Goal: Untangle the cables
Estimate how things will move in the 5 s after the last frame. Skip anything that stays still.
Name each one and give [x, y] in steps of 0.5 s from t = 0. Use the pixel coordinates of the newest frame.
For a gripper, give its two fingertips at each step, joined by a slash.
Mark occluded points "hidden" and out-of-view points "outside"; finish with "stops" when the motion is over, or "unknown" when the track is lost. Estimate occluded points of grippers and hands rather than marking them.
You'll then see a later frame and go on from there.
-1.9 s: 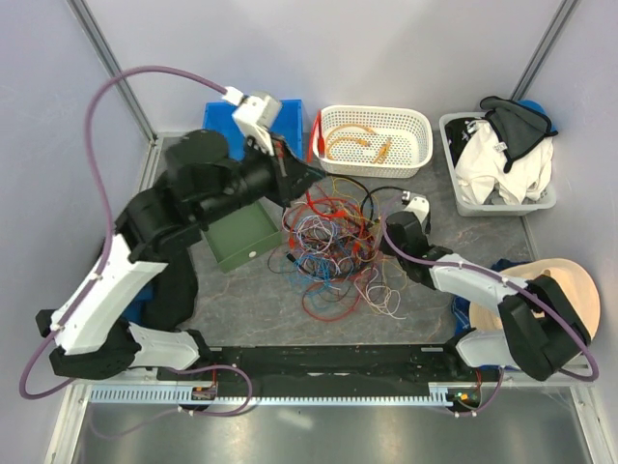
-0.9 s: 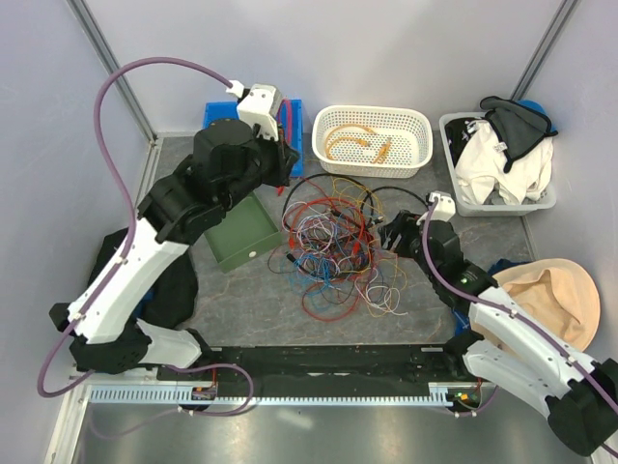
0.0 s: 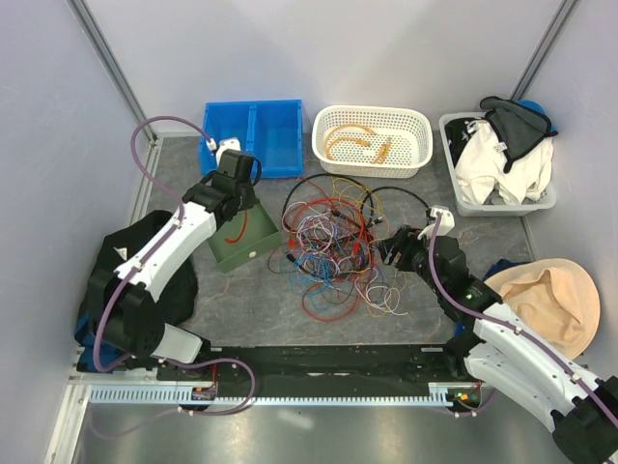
thick red network cable: [241, 221] [248, 234] [242, 224] [238, 216] stops
thin yellow wire: [372, 259] [372, 259] [372, 259] [372, 259] [371, 252] [364, 222] [357, 214] [354, 218] [351, 212] [345, 198] [343, 188]
thin yellow-orange wire: [350, 251] [350, 251] [350, 251] [350, 251] [350, 250] [353, 241] [353, 238] [353, 238] [351, 234] [344, 224] [340, 218]
thin red wire: [355, 247] [355, 247] [355, 247] [355, 247] [364, 247] [393, 245] [402, 245] stops
robot's left gripper: [246, 198]/[246, 198] [230, 219]/[258, 212] [252, 212]/[284, 204] [284, 265]/[312, 260] [281, 265]/[308, 260] [275, 239]/[294, 237] [322, 232]/[338, 251] [367, 231]/[376, 250] [383, 222]/[383, 222] [346, 156]/[346, 156] [349, 166]/[349, 166]
robot's right gripper: [378, 243]/[397, 245] [377, 243]/[396, 245] [370, 242]/[390, 244] [384, 243]/[405, 247] [391, 249]/[391, 249] [379, 187]/[379, 187] [369, 194]/[369, 194] [367, 195]/[367, 195] [369, 195]/[389, 195] [380, 220]/[402, 218] [364, 226]/[381, 218]

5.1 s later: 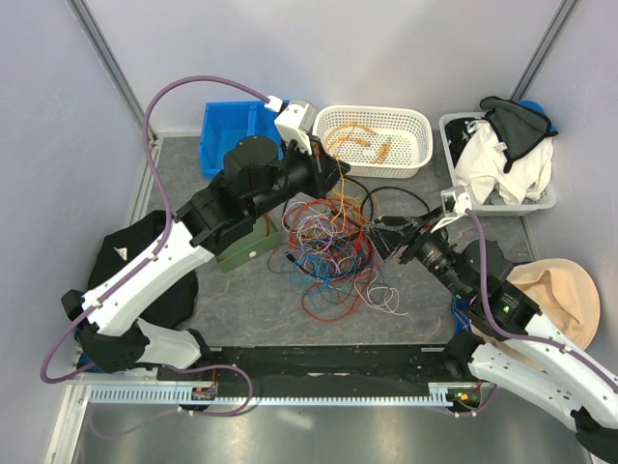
thin yellow wire: [343, 188] [337, 192] [335, 193] [340, 183] [367, 168] [387, 130] [392, 102] [378, 89] [371, 57] [365, 79] [361, 139]
thin yellow-orange wire: [340, 218] [319, 237] [323, 236] [314, 241] [331, 252] [337, 261] stops
robot's left gripper: [349, 166]/[349, 166] [351, 167]/[351, 167] [348, 169]/[348, 169] [333, 180]/[333, 180] [308, 202]/[314, 203] [301, 211]/[322, 215] [321, 210]/[340, 224] [308, 223]/[325, 230] [290, 266]/[305, 266] [279, 269]/[295, 270] [275, 265]/[293, 265]
robot's right gripper: [364, 225]/[381, 217] [351, 214]/[370, 207] [352, 199]/[375, 195] [361, 174]/[361, 174] [400, 141]/[400, 141] [408, 104]/[408, 104] [412, 80]/[412, 80] [407, 89]/[407, 89] [396, 46]/[396, 46] [391, 63]/[391, 63] [371, 108]/[396, 116]

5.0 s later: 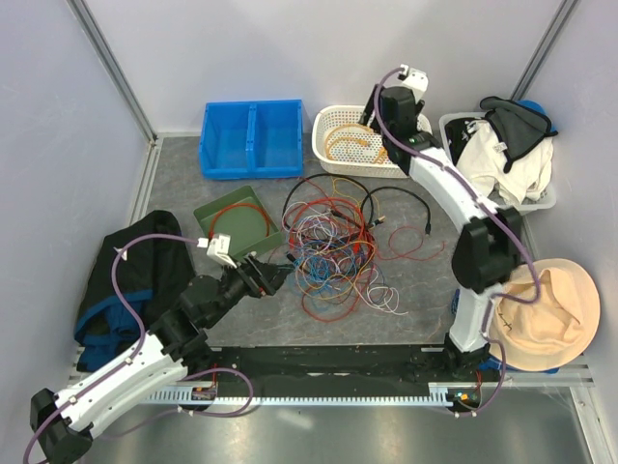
thin yellow-orange wire: [337, 266] [337, 266] [337, 266] [350, 215] [367, 150] [381, 106] [383, 124] [378, 143] stops
robot's left gripper: [275, 265]/[292, 265] [274, 263]/[291, 262] [274, 264]/[291, 263] [273, 267]/[291, 265] [272, 265]/[289, 263] [271, 266]/[289, 263] [272, 267]/[290, 264] [271, 265]/[290, 262] [270, 262]/[288, 258] [269, 257]/[286, 254] [266, 258]/[284, 254]
robot's right gripper: [371, 111]/[396, 120] [364, 212]/[379, 215] [374, 249]/[383, 250] [375, 248]/[375, 248] [402, 151]/[402, 151] [411, 73]/[411, 73] [401, 70]/[401, 70] [380, 145]/[400, 150] [360, 174]/[373, 176] [358, 214]/[367, 215] [361, 223]/[361, 223]

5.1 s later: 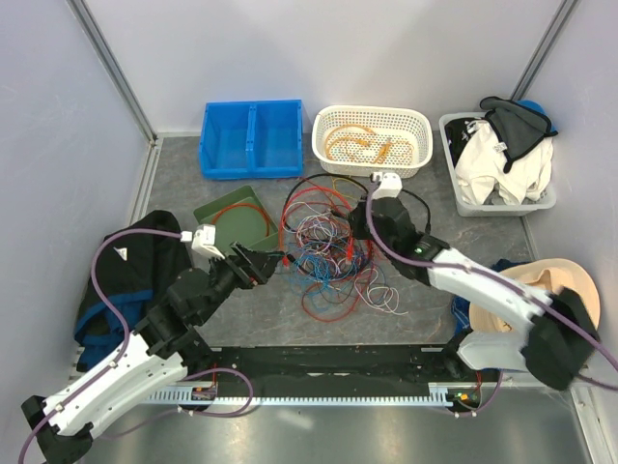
thick red network cable: [318, 213] [317, 221] [317, 230] [312, 232] [289, 204] [246, 205] [236, 213] [231, 215] [234, 227] [222, 235] [227, 251]
robot's left gripper: [264, 255]/[282, 251] [267, 231]/[288, 232] [285, 190]/[313, 209] [299, 210]/[313, 221] [270, 194]/[270, 194] [201, 197]/[201, 197] [214, 218]/[214, 218] [207, 220]/[207, 220] [215, 246]/[215, 246] [201, 247]/[206, 239] [193, 230]/[206, 215]
robot's right gripper: [351, 214]/[351, 214] [373, 209]/[373, 209] [362, 223]/[362, 223] [358, 225]/[358, 225] [354, 230]/[369, 225] [356, 242]/[370, 238] [355, 244]/[370, 240] [352, 247]/[367, 243] [356, 255]/[370, 250] [355, 256]/[369, 251] [351, 256]/[365, 251]

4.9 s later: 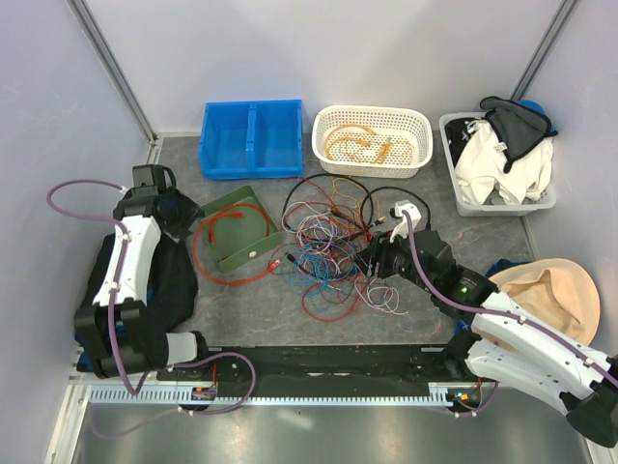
thick red network cable: [227, 251] [227, 251] [227, 251] [227, 251] [227, 251] [229, 254] [234, 263] [243, 235] [237, 236] [221, 238] [220, 238]
robot's left gripper: [192, 232]/[204, 216] [257, 259]/[273, 257] [255, 256]/[273, 260] [274, 257]/[292, 261] [257, 264]/[273, 264] [264, 267]/[276, 267] [270, 256]/[273, 256] [272, 200]/[275, 200] [261, 200]/[263, 200] [242, 206]/[244, 205] [249, 221]/[251, 220]
robot's right gripper: [352, 256]/[366, 252] [351, 258]/[364, 254] [352, 261]/[366, 257] [353, 263]/[367, 259] [353, 265]/[367, 261] stops

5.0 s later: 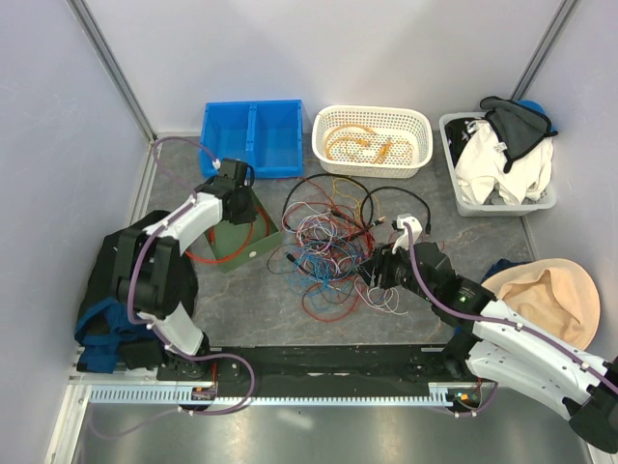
robot's left gripper: [250, 220]/[253, 219] [251, 205]/[265, 200] [238, 200]/[270, 191] [229, 254]/[229, 254] [223, 250]/[223, 250] [230, 226]/[235, 220] [302, 247]/[330, 244] [297, 267]/[321, 262] [285, 278]/[307, 270] [284, 285]/[307, 276] [281, 272]/[303, 266]
robot's right gripper: [355, 268]/[369, 264] [356, 270]/[369, 266] [357, 269]/[370, 266] [352, 271]/[365, 267] [354, 268]/[368, 264] [357, 267]/[371, 263] [355, 266]/[370, 263] [370, 239]/[397, 241] [384, 219]/[402, 232] [371, 187]/[388, 195] [344, 200]/[364, 202]

